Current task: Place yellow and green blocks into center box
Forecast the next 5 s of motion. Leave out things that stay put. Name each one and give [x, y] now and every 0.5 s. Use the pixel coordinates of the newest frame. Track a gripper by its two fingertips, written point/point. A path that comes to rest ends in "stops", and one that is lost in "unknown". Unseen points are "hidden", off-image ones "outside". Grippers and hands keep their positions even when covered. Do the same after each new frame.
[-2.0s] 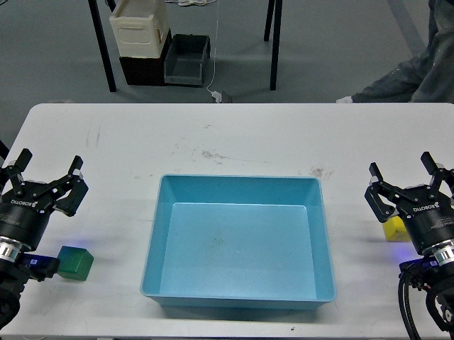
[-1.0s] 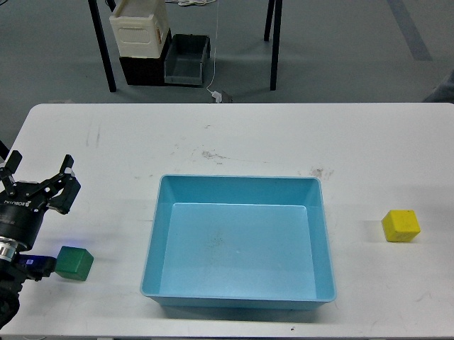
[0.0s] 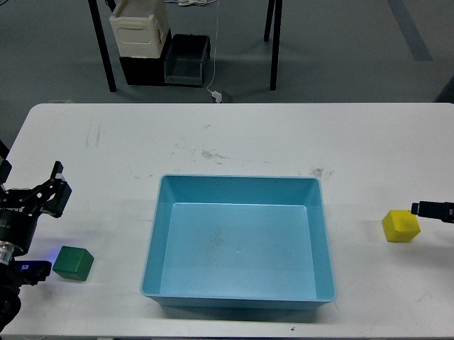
yellow block: [401, 226] [401, 226] [401, 226] [401, 226] [416, 223] [439, 126] [427, 63] [353, 27] [255, 152] [238, 212] [249, 226]
left gripper: [6, 162]/[58, 163] [8, 166]/[59, 166] [4, 165]/[56, 164] [4, 166]/[55, 165] [3, 166]/[55, 165] [0, 167]/[50, 165] [0, 168]/[49, 165] [0, 167]/[49, 165] [0, 164]/[44, 162] [0, 162]/[41, 160] [0, 161]/[38, 159]
right gripper: [413, 209]/[421, 205] [392, 212]/[397, 208] [383, 213]/[387, 208] [383, 218]/[386, 212] [398, 223]/[402, 218] [423, 124]/[428, 118] [407, 62]/[414, 56] [332, 34]/[345, 25] [247, 170]/[262, 137] [232, 229]/[246, 194] [243, 239]/[255, 210]

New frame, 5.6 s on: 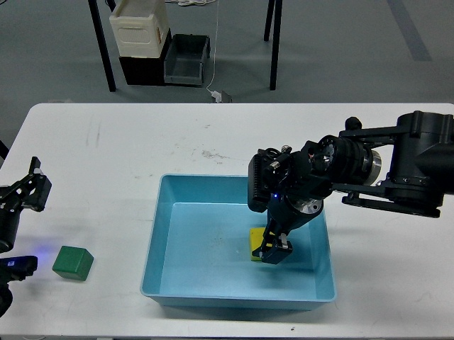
green block: [73, 263] [73, 263] [73, 263] [73, 263] [73, 263] [73, 263] [73, 263] [73, 263] [74, 264] [75, 265] [103, 213]
left gripper: [0, 160]/[35, 159] [0, 126]/[7, 126] outside outside [5, 94]/[33, 96] [17, 199]/[46, 226] [23, 248]/[46, 284] [45, 254]/[68, 283] [62, 249]/[83, 273] [71, 253]/[87, 271] [95, 201]/[114, 221]
right gripper: [257, 253]/[265, 229] [185, 157]/[206, 119] [245, 20]/[256, 26] [363, 44]/[364, 68] [431, 136]/[452, 137] [432, 151]/[453, 151] [430, 157]/[453, 156] [431, 159]/[453, 158] [431, 161]/[453, 159] stops

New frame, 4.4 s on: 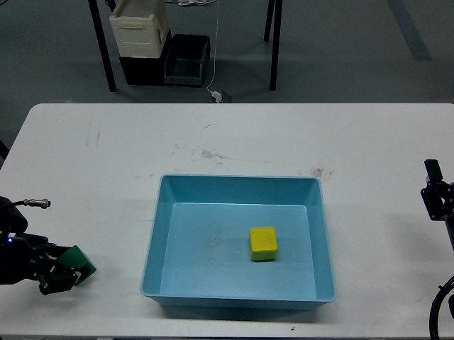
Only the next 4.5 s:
green block: [75, 266] [98, 223] [129, 165] [192, 168] [206, 211] [207, 244] [204, 249] stops
left gripper: [72, 251]/[88, 271] [91, 210]/[109, 230] [119, 152]/[139, 174] [184, 152]/[200, 179] [206, 197]/[212, 223] [221, 216]/[224, 252] [236, 128]/[246, 134] [129, 63]/[159, 93] [47, 115]/[101, 135] [39, 144]/[93, 155]
right gripper: [431, 161]/[453, 160] [430, 163]/[453, 162] [430, 164]/[453, 163] [430, 165]/[453, 164] [430, 165]/[453, 164] [429, 165]/[453, 163] [428, 137]/[453, 135] [410, 111]/[453, 105] [395, 155]/[453, 148] [396, 180]/[453, 174]

